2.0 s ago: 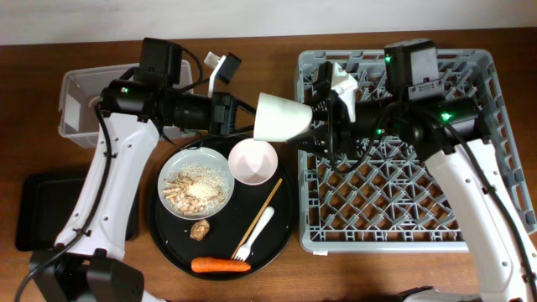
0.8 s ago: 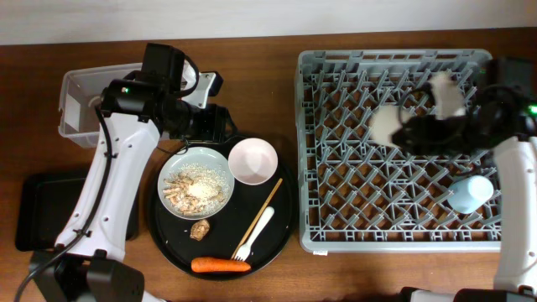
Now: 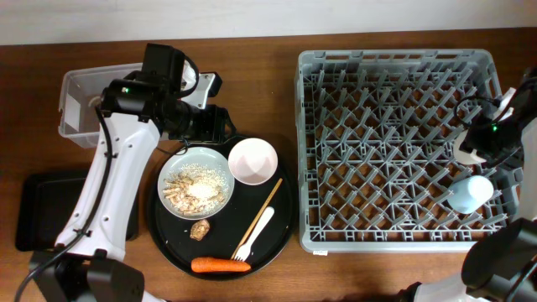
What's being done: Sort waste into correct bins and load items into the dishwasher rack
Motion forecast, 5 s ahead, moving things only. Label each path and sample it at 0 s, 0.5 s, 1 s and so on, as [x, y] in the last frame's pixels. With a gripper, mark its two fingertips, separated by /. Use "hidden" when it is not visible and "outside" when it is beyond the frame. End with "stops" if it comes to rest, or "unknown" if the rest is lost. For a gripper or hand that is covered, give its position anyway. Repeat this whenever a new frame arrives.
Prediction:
pink bowl: [253, 161] [253, 161] [253, 161] [253, 161] [253, 161] [252, 161] [251, 162] [250, 163] [284, 144] [328, 121] [372, 98]
robot's left gripper: [213, 131]/[234, 131] [212, 131]/[233, 131] [211, 131]/[232, 131] [194, 139]/[220, 139] [120, 152]/[148, 138] [113, 154]/[141, 139] stops
robot's right gripper: [464, 149]/[487, 159] [452, 142]/[492, 161] [443, 144]/[482, 165] [325, 147]/[356, 133] [259, 175]/[292, 153] [255, 160]/[282, 146] [267, 162]/[275, 157] [265, 157]/[274, 153] [270, 156]/[271, 156] [280, 143]/[280, 143] [415, 84]/[416, 84]

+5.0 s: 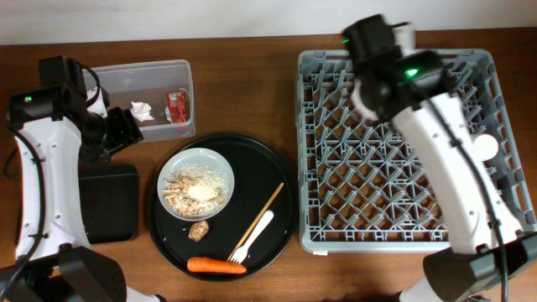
pink bowl: [372, 98] hidden [455, 91] hidden hidden hidden hidden hidden hidden hidden hidden
robot's left gripper: [113, 153]/[141, 137] [115, 151]/[142, 135] [115, 144]/[142, 128] [114, 142]/[141, 126] [114, 142]/[141, 126] [116, 150]/[143, 134] [155, 164]/[186, 156] [166, 170]/[199, 166] [215, 169]/[244, 167] [225, 185]/[252, 183] [231, 188]/[246, 187]
robot's right gripper: [415, 84]/[416, 84] [489, 82]/[489, 82] [461, 92]/[461, 92] [455, 104]/[455, 104] [407, 113]/[417, 110] [388, 106]/[434, 115] [345, 148]/[384, 146] [327, 178]/[365, 170] [334, 183]/[375, 172] stops

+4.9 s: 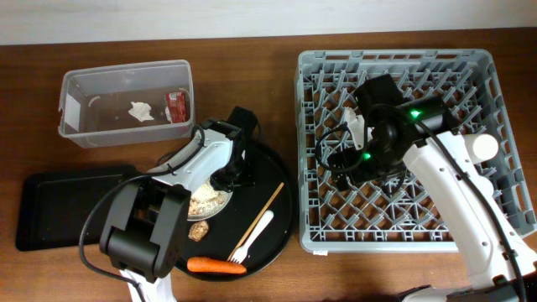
grey plate: [196, 184] [194, 185] [183, 192] [171, 186] [147, 186] [118, 189] [105, 184] [100, 173] [104, 168] [135, 171] [167, 173]
rice and food scraps: [196, 192] [195, 193] [185, 200] [176, 195] [151, 194] [118, 197] [103, 200] stops
wooden chopstick: [256, 221] [256, 219] [251, 214] stops
white plastic fork: [253, 237] [254, 235] [251, 229] stops
robot's left gripper: [230, 188]/[250, 186] [227, 188]/[231, 188] [219, 191]/[219, 191] [207, 188]/[207, 188] [185, 176]/[185, 176] [152, 168]/[152, 168] [127, 162]/[127, 162] [101, 154]/[101, 154] [94, 150]/[94, 150] [91, 149]/[91, 149] [139, 152]/[139, 152]

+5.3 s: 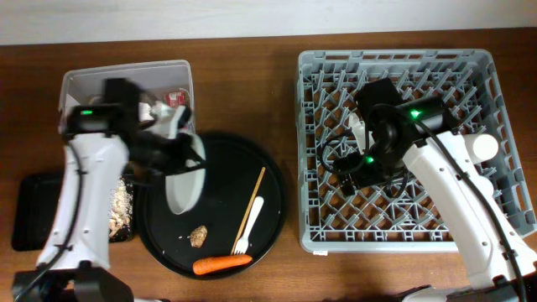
grey plate: [185, 174] [216, 181] [220, 184] [220, 184] [220, 184] [222, 180] [222, 176] [217, 176] [215, 181] [227, 185] [279, 131]
robot's left gripper: [202, 164]/[202, 164] [248, 182]/[250, 182] [225, 175]/[236, 176] [89, 173]/[117, 154] stops
robot's right gripper: [343, 189]/[386, 178] [343, 190]/[386, 178] [343, 189]/[386, 177] [249, 162]/[284, 135] [237, 174]/[267, 157] [236, 183]/[254, 172] [241, 185]/[257, 175] [243, 186]/[261, 175] [246, 178]/[252, 175] [251, 176]/[252, 176] [290, 117]/[290, 117]

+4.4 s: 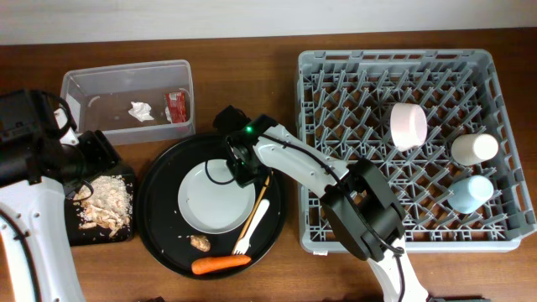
grey plate: [216, 196] [269, 142] hidden [371, 106] [356, 104] [368, 103] [366, 103] [358, 103] [350, 104] [342, 104] [342, 104]
robot's right gripper: [249, 177]/[249, 176] [271, 133]/[271, 133] [409, 72]/[410, 72] [411, 93]/[411, 93] [357, 101]/[368, 99] [361, 99]/[382, 99] [412, 108]/[424, 111] [357, 116]/[365, 116] [360, 126]/[377, 125] [256, 184]/[277, 176] [246, 192]/[267, 189]

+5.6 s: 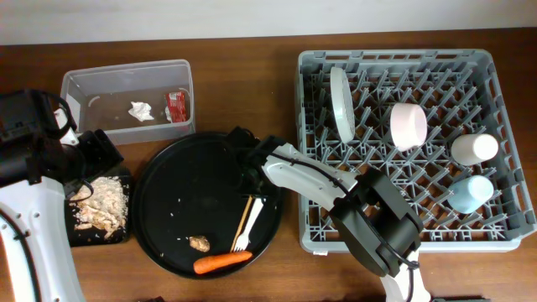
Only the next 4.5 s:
wooden chopstick: [247, 208] [246, 207] [248, 207] [250, 204] [251, 203] [251, 203] [253, 199] [246, 202] [303, 178] [322, 183]
white plastic fork: [249, 224] [248, 221] [249, 220] [254, 217] stops
orange carrot: [222, 262] [223, 262] [226, 261] [231, 261] [232, 261] [232, 261] [239, 260] stops
brown food lump: [200, 243] [200, 245] [201, 246] [206, 247] [206, 247] [206, 247] [212, 250] stops
robot's right gripper: [249, 192]/[268, 192] [249, 190]/[264, 189] [251, 186]/[258, 185] [250, 183]/[252, 183] [241, 180]/[251, 179] [247, 184]/[260, 183] [252, 181]/[253, 181] [244, 164]/[244, 164] [336, 131]/[336, 131] [327, 146]/[328, 146]

